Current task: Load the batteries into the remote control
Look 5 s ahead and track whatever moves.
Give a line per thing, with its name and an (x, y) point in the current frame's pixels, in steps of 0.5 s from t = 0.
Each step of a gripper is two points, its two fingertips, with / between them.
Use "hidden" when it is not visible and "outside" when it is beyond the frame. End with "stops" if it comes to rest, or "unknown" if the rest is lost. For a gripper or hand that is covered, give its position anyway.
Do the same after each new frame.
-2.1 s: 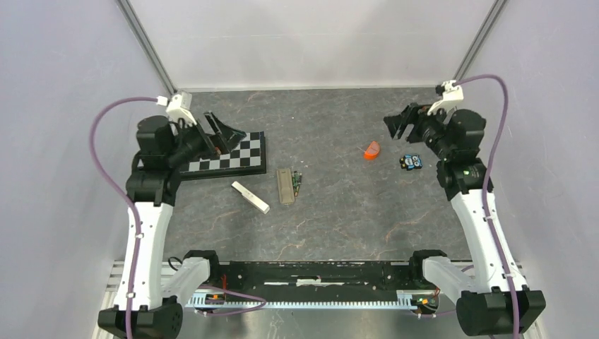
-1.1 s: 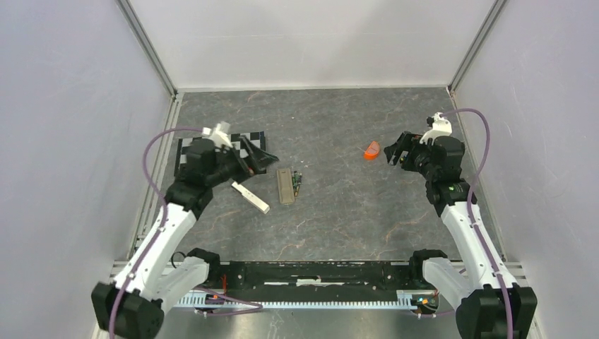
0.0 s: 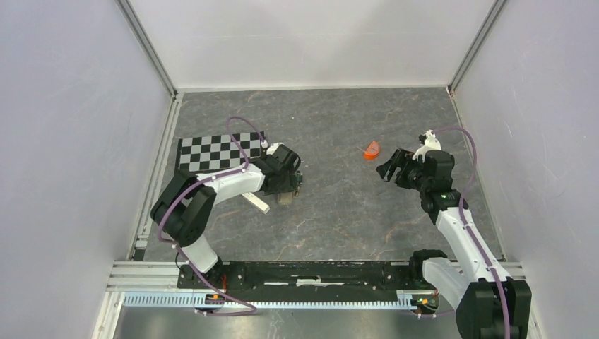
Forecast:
beige remote control: (285, 186) (284, 185) (282, 187) (300, 173) (307, 174) (306, 171) (317, 150) (319, 156) (319, 171) (319, 188) (318, 203)
beige battery cover: (285, 196) (284, 195) (281, 196) (296, 185) hidden hidden (329, 145) (332, 153) (330, 170) (329, 189) (327, 205)
robot's left gripper: (274, 191)/(292, 188) (277, 188)/(290, 187) (274, 188)/(288, 187) (291, 174)/(303, 178) (300, 171)/(310, 180) (296, 167)/(314, 186) (295, 159)/(312, 160) (310, 151)/(313, 150) (312, 155)/(314, 155) (314, 192)/(317, 191) (313, 206)/(317, 204)
robot's right gripper: (378, 168)/(396, 172) (377, 170)/(394, 175) (347, 183)/(365, 181) (326, 171)/(339, 167) (313, 161)/(326, 159) (314, 166)/(315, 166) (330, 146)/(331, 146) (337, 143)/(337, 143) (335, 145)/(335, 145) (342, 167)/(349, 167) (336, 204)/(341, 204)

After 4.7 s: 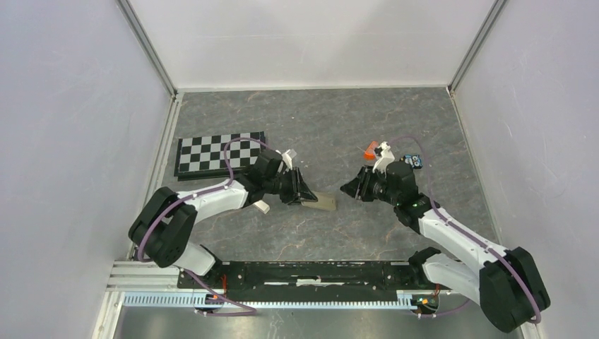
beige remote control: (317, 200) (318, 205) (318, 205) (318, 206) (319, 209) (318, 206) (316, 202) (313, 198) (314, 190) (310, 185) (308, 176)
beige battery cover: (327, 202) (328, 208) (328, 208) (328, 209) (328, 212) (328, 208) (346, 209) (365, 210) stops
robot's left gripper: (313, 201)/(317, 199) (313, 206)/(317, 205) (313, 207)/(317, 205) (313, 207)/(317, 205) (314, 210)/(317, 208) (313, 208)/(317, 206) (314, 208)/(318, 206) (309, 201)/(313, 201) (310, 192)/(312, 196) (308, 187)/(312, 204) (309, 158)/(319, 173)
robot's right gripper: (341, 187)/(346, 187) (332, 206)/(337, 206) (331, 205)/(336, 206) (330, 204)/(335, 205) (330, 207)/(333, 209) (331, 204)/(334, 205) (332, 181)/(336, 181) (328, 187)/(341, 175) (322, 211)/(322, 188) (311, 212)/(311, 208) (305, 187)/(304, 183)

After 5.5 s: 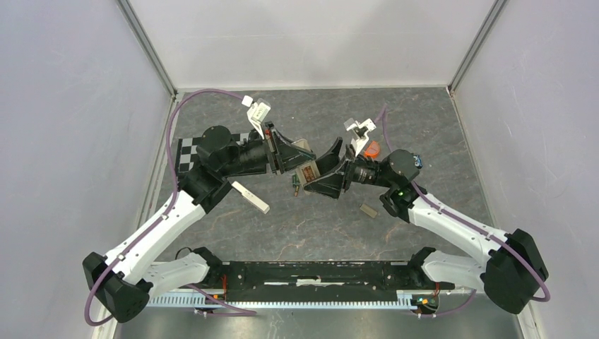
beige remote control: (305, 164) (291, 164) (270, 164) (259, 170) (258, 171) (267, 176) (288, 180) (296, 180) stops
green and black battery: (299, 181) hidden (299, 181) hidden hidden hidden (328, 163) (316, 169) (307, 173) (303, 176) (300, 179)
robot's left gripper: (313, 151)/(315, 154) (295, 148)/(299, 151) (271, 143)/(277, 144) (254, 151)/(261, 151) (255, 153)/(261, 153) (263, 156)/(269, 156) (296, 165)/(300, 166) stops
robot's right gripper: (304, 185)/(302, 170) (309, 161)/(320, 154) (300, 173)/(310, 172) (298, 171)/(302, 170) (302, 177)/(305, 176) (311, 176)/(311, 176) (330, 164)/(330, 164) (312, 169)/(312, 169) (306, 172)/(306, 172) (302, 173)/(302, 173) (301, 176)/(302, 175)

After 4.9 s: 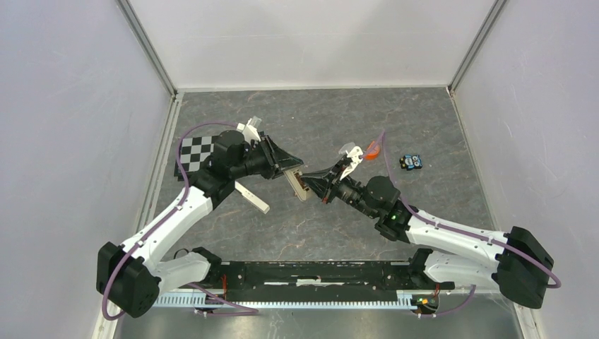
robot's right gripper: (302, 176)/(302, 176) (298, 183)/(305, 175) (302, 183)/(317, 183) (302, 173)/(308, 185) (300, 162)/(302, 175) (293, 164)/(295, 172) (293, 166)/(294, 171) (292, 169)/(294, 173) (292, 173)/(293, 176) (290, 180)/(295, 183) (287, 185)/(295, 178)

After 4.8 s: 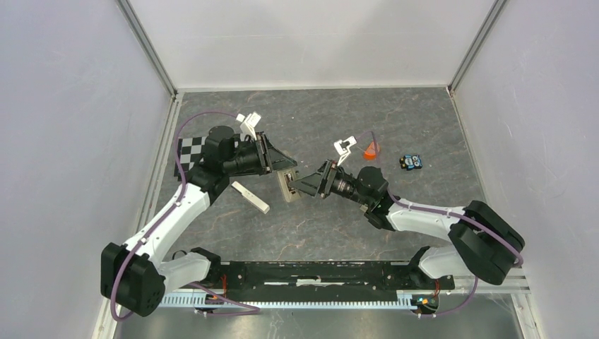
beige remote control: (288, 179) (288, 178) (288, 177) (288, 175) (269, 176) (253, 179) (249, 182) (249, 182) (252, 184) (262, 189) (281, 193)
green and black battery: (291, 183) (290, 184) (290, 183) (291, 182) (273, 181) (257, 182) (254, 184) (254, 185) (255, 187) (266, 191) (287, 195)
robot's left gripper: (293, 164)/(296, 163) (296, 166)/(298, 167) (297, 163)/(297, 165) (294, 160)/(295, 161) (275, 153)/(278, 153) (243, 160)/(248, 159) (244, 162)/(249, 161) (244, 163)/(249, 161) (246, 164)/(251, 163) (259, 169)/(263, 168) (286, 177)/(289, 176)
robot's right gripper: (290, 184)/(296, 182) (285, 193)/(287, 183) (281, 196)/(280, 194) (282, 194)/(281, 192) (286, 193)/(294, 183) (292, 188)/(303, 186) (298, 192)/(306, 190) (299, 190)/(302, 190) (300, 187)/(301, 186) (311, 193)/(311, 193) (322, 195)/(322, 195)

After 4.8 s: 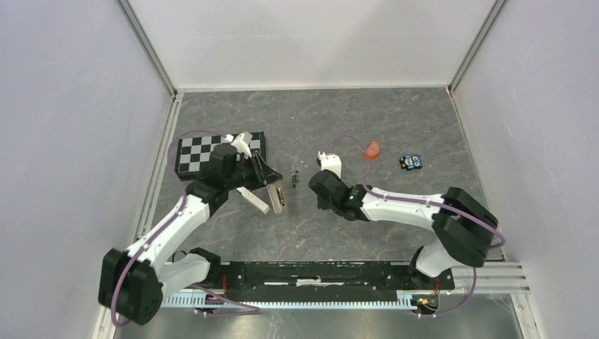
beige remote control: (275, 194) (294, 190) (296, 187) (298, 184) (300, 181) (300, 175) (300, 171) (300, 170) (300, 172) (300, 177) (300, 182)
green and black battery: (281, 197) (298, 193) (300, 190) (301, 187) (303, 183) (304, 178) (305, 174) (305, 173) (305, 175) (305, 182) (304, 189)
green and black battery: hidden hidden hidden hidden hidden hidden (301, 175) (301, 174) (301, 176) (302, 184) (301, 190)
robot's left gripper: (277, 177)/(281, 176) (297, 175)/(300, 174) (303, 175)/(305, 173) (304, 174)/(305, 173) (304, 169)/(305, 167) (304, 164)/(304, 161) (303, 156)/(303, 153) (303, 156)/(302, 153) (302, 157)/(301, 154) (304, 163)/(304, 161) (304, 166)/(305, 166)
robot's right gripper: (321, 195)/(321, 195) (315, 193)/(315, 193) (306, 195)/(306, 195) (300, 195)/(304, 193) (295, 191)/(306, 187) (306, 178)/(321, 173) (310, 182)/(318, 181) (307, 181)/(314, 180) (306, 180)/(310, 180) (298, 175)/(302, 178) (297, 183)/(308, 178)

